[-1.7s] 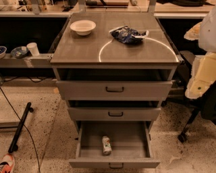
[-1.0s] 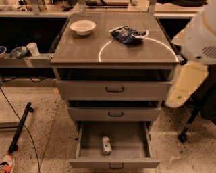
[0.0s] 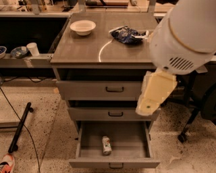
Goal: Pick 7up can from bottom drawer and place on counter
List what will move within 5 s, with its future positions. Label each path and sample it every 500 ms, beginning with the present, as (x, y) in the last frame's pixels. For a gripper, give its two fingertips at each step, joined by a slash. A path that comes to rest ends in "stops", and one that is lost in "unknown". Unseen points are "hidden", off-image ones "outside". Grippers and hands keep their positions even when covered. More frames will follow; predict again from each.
robot gripper with yellow fingers: (141, 113)/(148, 40) (146, 107)/(152, 52) (144, 118)/(153, 77) (142, 127)/(151, 87) (137, 134)/(149, 101) (132, 139)/(147, 112) (128, 138)/(145, 114) (124, 136)/(141, 117) (118, 135)/(135, 120) (113, 133)/(130, 123) (106, 135)/(123, 126)

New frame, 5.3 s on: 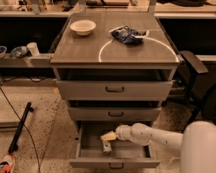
white and green 7up can: (107, 145) (107, 145) (106, 145) (107, 145) (108, 143) (107, 145) (107, 145) (111, 141) (112, 136) (115, 129) (117, 126)
robot gripper with yellow fingers: (102, 138)/(118, 127) (99, 137)/(115, 126) (97, 143)/(112, 131) (96, 146)/(108, 135) (98, 145)/(105, 136) (99, 144)/(103, 138) (99, 144)/(103, 139) (101, 143)/(106, 134) (103, 139)/(106, 128) (106, 133)/(109, 122) (108, 131)/(110, 120)

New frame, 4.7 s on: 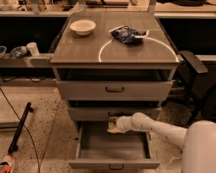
white and green 7up can: (117, 126) (117, 126) (117, 131) (117, 132) (117, 128) (116, 123) (116, 118) (117, 108) (117, 93) (118, 89) (120, 77)
robot gripper with yellow fingers: (108, 130)/(110, 119) (108, 131)/(109, 120) (108, 137)/(109, 126) (109, 139)/(107, 126) (109, 136)/(106, 122) (108, 132)/(105, 118) (108, 126)/(104, 113) (108, 116)/(104, 101) (108, 102)/(104, 85) (107, 98)/(104, 82) (108, 86)/(105, 70)

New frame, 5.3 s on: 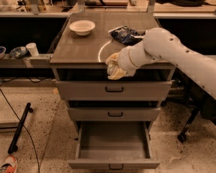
white and green 7up can: (121, 69) (122, 68) (123, 66) (132, 57) (142, 48) (139, 55) (137, 54) (137, 50) (137, 47) (137, 46) (136, 49)
robot gripper with yellow fingers: (108, 78)/(106, 63) (108, 77)/(107, 61) (108, 73)/(108, 57) (116, 63)/(118, 46) (123, 52)/(128, 34) (123, 58)/(126, 45) (122, 59)/(125, 47) (122, 54)/(124, 43) (122, 51)/(124, 40) (122, 50)/(124, 39) (122, 52)/(125, 39)

